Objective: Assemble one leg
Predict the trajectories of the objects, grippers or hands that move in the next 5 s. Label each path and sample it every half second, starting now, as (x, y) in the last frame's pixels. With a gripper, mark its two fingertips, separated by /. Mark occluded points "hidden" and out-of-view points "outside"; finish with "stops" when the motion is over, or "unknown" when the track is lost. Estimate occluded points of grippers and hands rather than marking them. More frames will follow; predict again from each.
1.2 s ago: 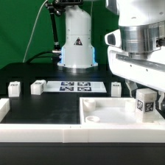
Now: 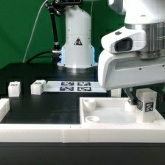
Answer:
gripper: (133, 104)/(163, 100) (140, 103)/(154, 101) (138, 103)/(153, 103) (140, 102)/(151, 105) (143, 101)/(149, 106) (140, 99)/(156, 108) (133, 102)/(163, 105) (132, 105)/(163, 102) (139, 105)/(153, 103) (138, 103)/(151, 104) (140, 102)/(150, 106)

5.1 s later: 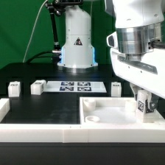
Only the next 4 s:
white square table leg with tags: (145, 107) (146, 107) (146, 107) (146, 107) (146, 107) (146, 107) (144, 107) (138, 106) (136, 106)
white square tabletop with corner sockets: (117, 113) (117, 113) (117, 113) (117, 113) (117, 113) (117, 113) (116, 113) (111, 112) (110, 111)
gripper: (141, 102)/(150, 106) (142, 102)/(148, 107) (138, 100)/(158, 108) (135, 103)/outside (134, 104)/outside (138, 105)/(157, 103) (139, 104)/(153, 104) (131, 103)/(145, 105) (124, 102)/(145, 107)

